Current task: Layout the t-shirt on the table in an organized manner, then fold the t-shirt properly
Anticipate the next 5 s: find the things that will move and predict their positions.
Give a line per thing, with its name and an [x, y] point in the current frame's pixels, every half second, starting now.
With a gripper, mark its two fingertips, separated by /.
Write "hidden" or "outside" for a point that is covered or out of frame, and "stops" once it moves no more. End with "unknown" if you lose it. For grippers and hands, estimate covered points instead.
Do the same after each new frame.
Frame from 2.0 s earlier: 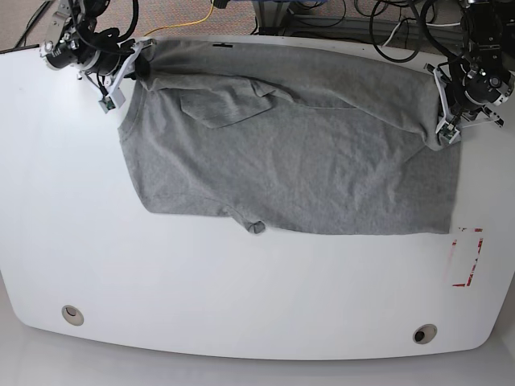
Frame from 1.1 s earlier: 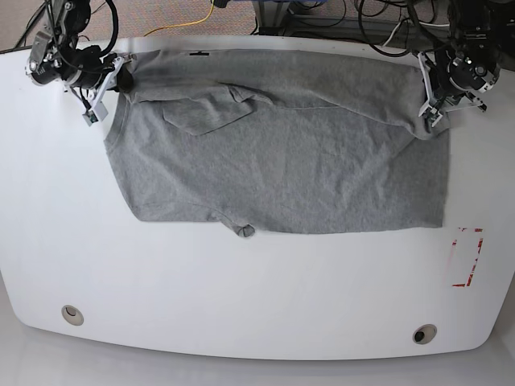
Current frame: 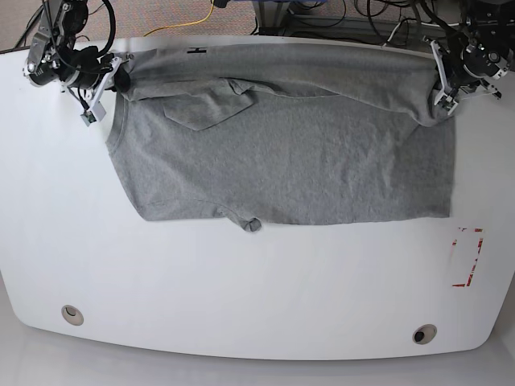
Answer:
robot's left gripper: [448, 86]/[443, 82] [478, 95]/[453, 80] outside/[501, 103] outside/[502, 151] [511, 195]/[482, 185] [454, 241]/[426, 227] [438, 243]/[411, 233] [443, 241]/[416, 232] [463, 232]/[437, 228] [463, 224]/[439, 225] [450, 220]/[426, 220]
robot's right gripper: [125, 85]/[122, 86] [125, 85]/[122, 86] [123, 84]/[120, 85] [129, 87]/[100, 99] [109, 130]/[73, 140] [116, 193]/[82, 196] [137, 211]/[108, 209] [166, 213]/[136, 214] [158, 211]/[150, 211] [157, 210]/[153, 210] [162, 210]/[159, 210]

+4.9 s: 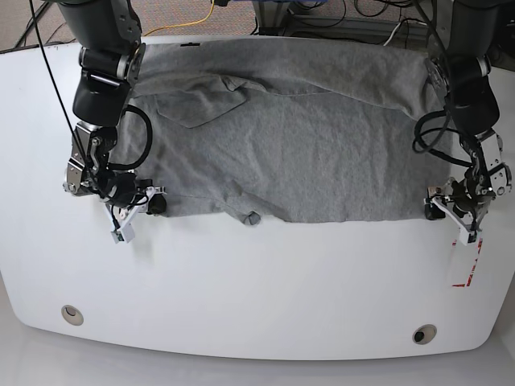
grey t-shirt: [281, 130] [281, 130] [281, 131] [279, 135] [279, 125] [280, 116] [280, 106] [279, 102] stops
robot's left gripper: [453, 219]/[430, 221] [430, 221]/[417, 220] [425, 219]/[423, 219] [431, 234]/[429, 234] [433, 223]/[431, 222] [443, 201]/[442, 200] [446, 181]/[444, 180] [446, 164]/[444, 163] [455, 151]/[441, 142] [469, 163]/[443, 147] [470, 176]/[443, 159]
robot's right gripper: [162, 210]/[159, 210] [162, 210]/[159, 210] [161, 210]/[159, 210] [143, 213]/[142, 214] [134, 207]/[132, 207] [126, 184]/[124, 184] [138, 147]/[136, 148] [138, 131]/[136, 132] [149, 111]/[125, 121] [150, 130]/[115, 144] [164, 172]/[130, 182]

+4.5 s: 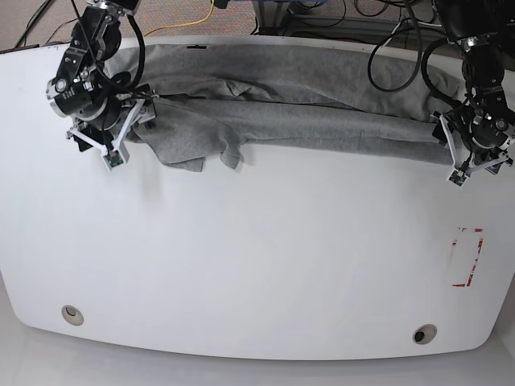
robot's left gripper: [469, 163]/[443, 147] [470, 176]/[443, 159] [471, 180]/[444, 163] [471, 180]/[444, 163] [471, 180]/[444, 163] [471, 179]/[443, 163] [459, 180]/[433, 162] [449, 178]/[423, 159] [449, 178]/[423, 159] [449, 173]/[423, 153] [442, 162]/[419, 144]
robot's right gripper: [150, 130]/[115, 144] [164, 172]/[130, 182] [181, 163]/[149, 170] [200, 153]/[176, 160] [200, 159]/[198, 160] [210, 154]/[209, 155] [213, 117]/[212, 118] [219, 91]/[218, 92] [224, 71]/[221, 74] [224, 50]/[200, 75] [190, 75]/[168, 93]

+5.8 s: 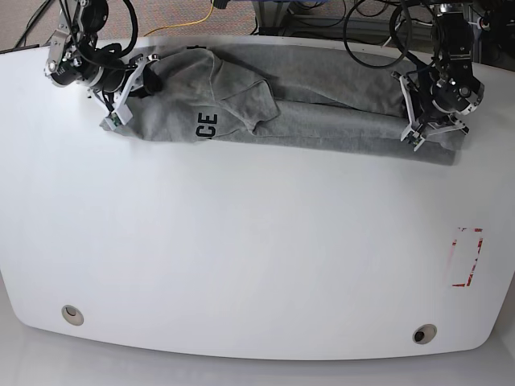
grey t-shirt: [279, 98] [264, 130] [252, 132] [240, 134] [230, 136] stops
robot's left gripper: [413, 124]/[406, 119] [387, 144]/[380, 138] [372, 160]/[366, 154] [373, 167]/[367, 161] [409, 187]/[390, 173] [429, 191]/[401, 180] [430, 179]/[407, 175] [394, 173]/[373, 168] [382, 165]/[370, 161] [377, 165]/[374, 164] [379, 167]/[370, 165]
robot's right gripper: [157, 94]/[149, 97] [133, 130]/[126, 132] [110, 142]/[102, 143] [117, 145]/[98, 149] [123, 139]/[104, 143] [124, 135]/[105, 140] stops

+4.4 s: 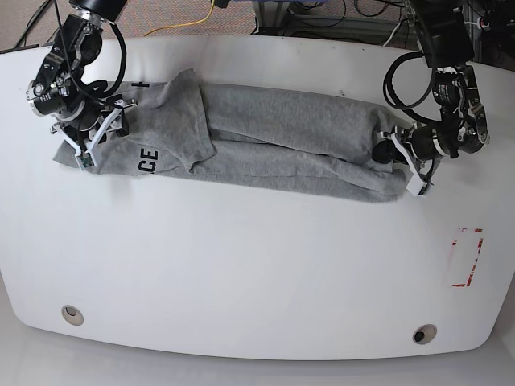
grey t-shirt: [230, 137] [230, 137] [230, 138] [230, 138] [230, 138] [230, 138] [231, 138] [222, 137] [208, 135] [200, 134] [195, 133]
robot's left gripper: [379, 164]/[376, 163] [377, 165]/[373, 164] [391, 172]/[374, 169] [378, 182]/[362, 180] [372, 179]/[368, 178] [374, 179]/[373, 179] [361, 178]/[360, 177] [313, 174]/[312, 173] [247, 165]/[245, 163] [226, 165]/[225, 164] [213, 159]/[208, 152]

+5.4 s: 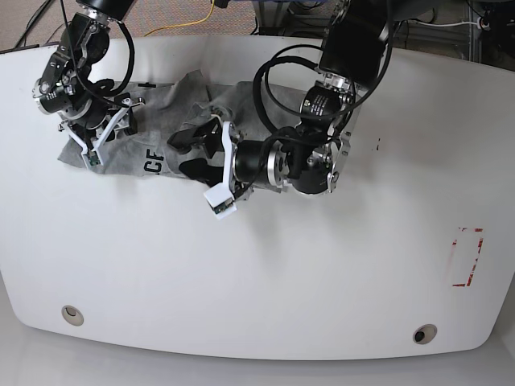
grey t-shirt: [188, 131] [188, 131] [188, 131] [188, 131] [188, 131] [190, 131] [189, 132] [189, 133] [189, 132] [181, 130] [173, 129]
robot's left gripper: [186, 171]/[175, 150] [238, 202]/[225, 185] [256, 211]/[241, 192] [231, 196]/[218, 175] [279, 151]/[268, 129] [301, 147]/[291, 133] [303, 152]/[293, 139] [303, 153]/[293, 140] [303, 153]/[293, 140] [297, 156]/[286, 144] [262, 144]/[251, 132]
robot's right gripper: [132, 133]/[114, 138] [132, 131]/[113, 136] [133, 132]/[114, 136] [136, 133]/[117, 137] [125, 154]/[104, 159] [79, 148]/[40, 142] [66, 146]/[44, 130] [87, 151]/[71, 135] [115, 150]/[97, 139] [103, 126]/[100, 125] [99, 141]/[94, 142]

